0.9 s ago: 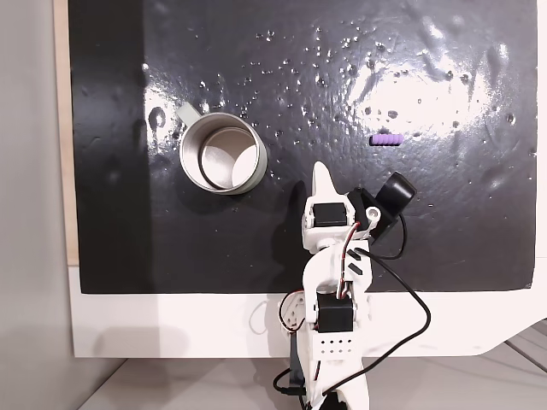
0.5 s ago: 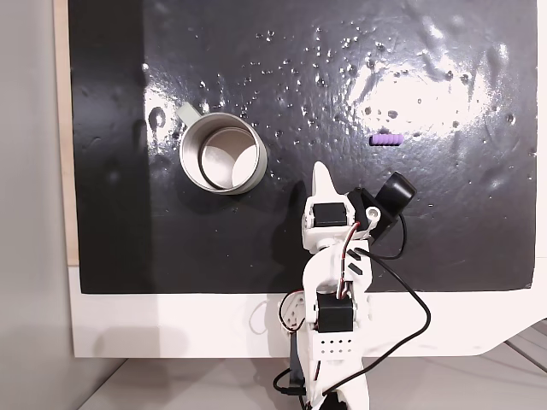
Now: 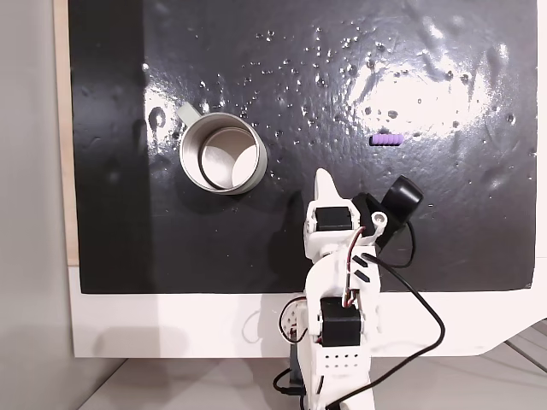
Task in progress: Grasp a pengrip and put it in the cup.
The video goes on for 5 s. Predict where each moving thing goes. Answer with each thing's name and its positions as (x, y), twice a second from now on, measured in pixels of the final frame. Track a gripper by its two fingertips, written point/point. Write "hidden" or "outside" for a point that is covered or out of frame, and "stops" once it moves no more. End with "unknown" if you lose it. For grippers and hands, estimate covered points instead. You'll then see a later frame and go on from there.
gripper: (331, 168)/(331, 168) (381, 158)/(373, 183) (396, 152)/(388, 188) (381, 158)/(380, 190) (396, 145)/(393, 176) (391, 146)/(391, 158) (391, 143)/(391, 145) (411, 140)/(411, 142) (315, 139)/(315, 141) (237, 157)/(238, 158) (222, 143)/(229, 152)

